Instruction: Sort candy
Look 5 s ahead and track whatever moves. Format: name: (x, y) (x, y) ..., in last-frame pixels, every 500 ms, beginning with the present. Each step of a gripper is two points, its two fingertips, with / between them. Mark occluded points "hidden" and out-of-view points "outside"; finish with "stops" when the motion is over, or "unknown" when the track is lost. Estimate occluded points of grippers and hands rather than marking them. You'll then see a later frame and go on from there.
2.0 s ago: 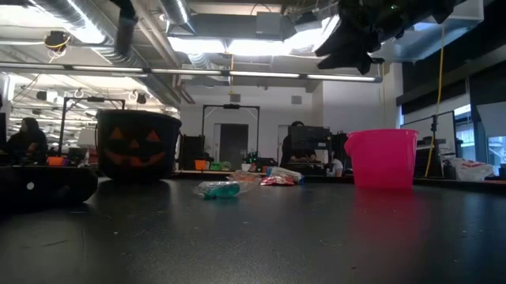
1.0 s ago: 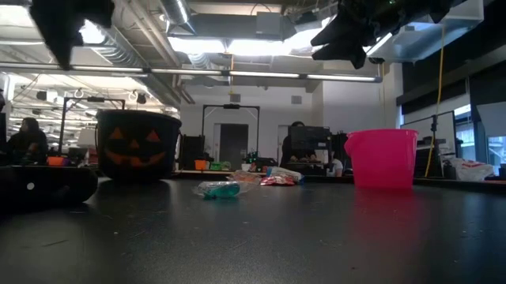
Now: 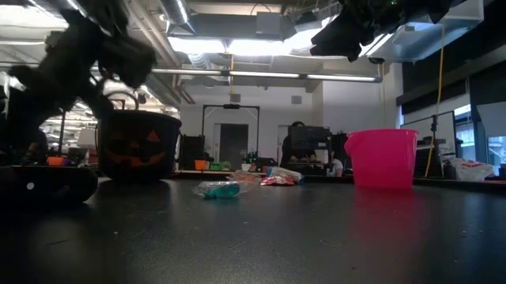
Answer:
white and blue candy bar: hidden hidden hidden hidden hidden (92, 182) (102, 183) (119, 184) (123, 184) (122, 183) (120, 165)
left gripper: (6, 162)/(17, 162) (0, 171)/(14, 173) (0, 175)/(8, 179) (6, 178)/(11, 183) (38, 179)/(45, 182) (70, 181)/(80, 182) (86, 179)/(106, 179) (92, 174)/(126, 176) (105, 186)/(127, 181) (107, 191)/(121, 184) (113, 173)/(120, 168)

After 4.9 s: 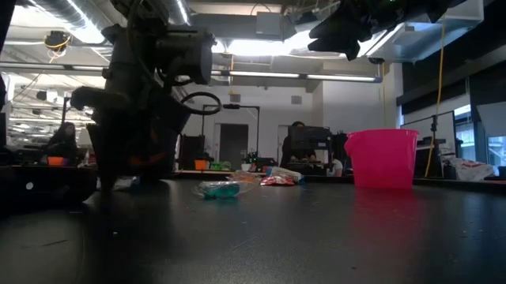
white and blue candy bar: (118, 182) (131, 97) (153, 94) hidden hidden hidden hidden hidden hidden hidden hidden
teal candy in clear wrapper: (220, 189) (220, 189) (220, 189) (220, 189) (220, 189) (220, 189) (220, 189) (221, 168) (224, 133) (280, 43) hidden
left gripper: (105, 192)/(112, 187) (145, 96)/(149, 94) (163, 92)/(167, 90) (164, 89)/(171, 86) outside outside outside outside outside outside outside
right gripper: (308, 48)/(309, 35) (308, 48)/(309, 35) (306, 43)/(301, 26) (305, 36)/(296, 22) (290, 62)/(282, 53) (266, 112)/(259, 105) (241, 162)/(237, 157) (232, 167)/(229, 163) (232, 142)/(229, 136) (286, 55)/(287, 45) (345, 56)/(343, 30)

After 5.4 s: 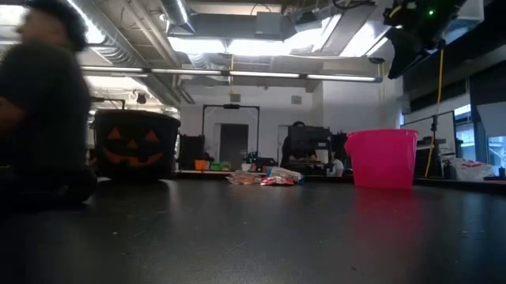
red candy packet: (277, 181) (277, 181) (277, 181) (276, 178) (270, 165) (263, 152) (252, 122) (227, 40) (217, 28) (212, 19) hidden
left gripper: outside outside outside outside outside outside (147, 16)/(152, 11) (199, 40)/(198, 32) (203, 34)/(201, 22) (200, 20)/(201, 12) outside
right gripper: (390, 78)/(385, 35) (352, 107)/(347, 75) (314, 137)/(309, 115) (283, 159)/(277, 146) (277, 155)/(272, 145) (270, 150)/(267, 144) (262, 126)/(259, 121) (244, 44)/(242, 36) (233, 43)/(232, 31) (227, 37)/(227, 20) outside

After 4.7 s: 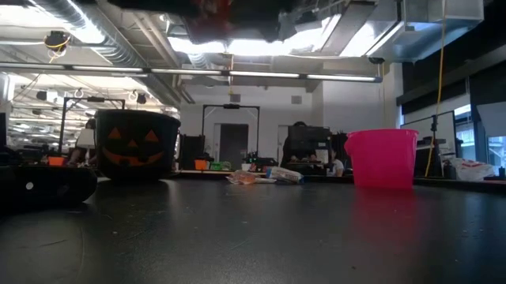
right gripper: (225, 35)/(225, 16) outside outside (271, 35)/(268, 30) (278, 99)/(270, 96) (286, 144)/(273, 145) (285, 155)/(276, 154) (284, 165)/(278, 162) (283, 168)/(277, 159) (286, 175)/(284, 169) (290, 184)/(288, 179)

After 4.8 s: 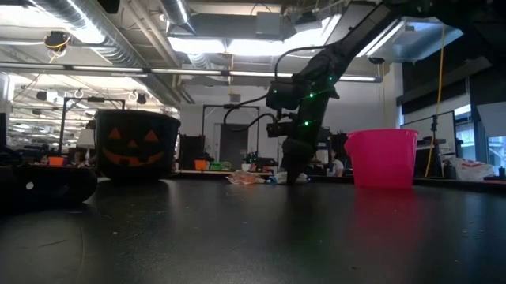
white and blue candy packet: (290, 177) (291, 177) (259, 139) (231, 72) (208, 19) (204, 18) (206, 20) (203, 40) (171, 70) hidden hidden
left gripper: outside outside outside outside (191, 20)/(187, 6) (194, 10)/(193, 1) (195, 12)/(195, 6) (194, 37)/(195, 32) (162, 63)/(164, 60) (133, 79)/(136, 75) (143, 44)/(146, 35)
right gripper: (290, 185)/(288, 180) (291, 182)/(289, 178) (259, 140)/(255, 137) (244, 84)/(240, 79) (232, 38)/(228, 31) (232, 38)/(227, 29) (236, 41)/(225, 29) (252, 35)/(225, 28) (256, 38)/(239, 34) (258, 50)/(255, 44) (257, 102)/(252, 98)

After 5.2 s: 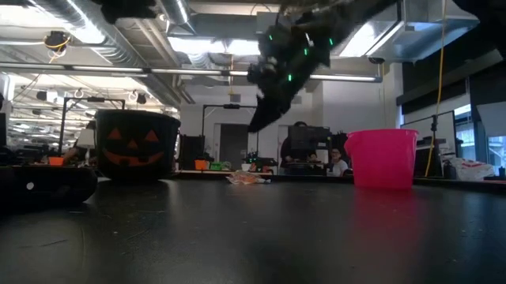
white and blue Hershey's bar: (257, 181) (258, 181) (261, 181) (269, 181) (265, 150) (254, 107) (242, 85) (237, 79) (216, 78) (190, 79) (161, 84)
orange candy in clear wrapper: (244, 177) (244, 177) (245, 178) (250, 179) (254, 180) stops
left gripper: (153, 17)/(156, 5) (165, 11)/(165, 2) (174, 6)/(173, 0) (175, 6)/(174, 0) (180, 19)/(179, 9) (192, 44)/(192, 29) (216, 75)/(222, 60) (224, 89)/(232, 76) (206, 87)/(212, 78) (182, 82)/(186, 76) (151, 83)/(154, 79)
right gripper: (253, 133)/(247, 131) (262, 159)/(257, 157) (274, 182)/(270, 179) (288, 186)/(285, 182) (286, 156)/(283, 152) (275, 114)/(272, 111) (265, 93)/(261, 90) (259, 87)/(254, 82) (267, 81)/(262, 74) (278, 73)/(273, 65) (285, 69)/(280, 61)

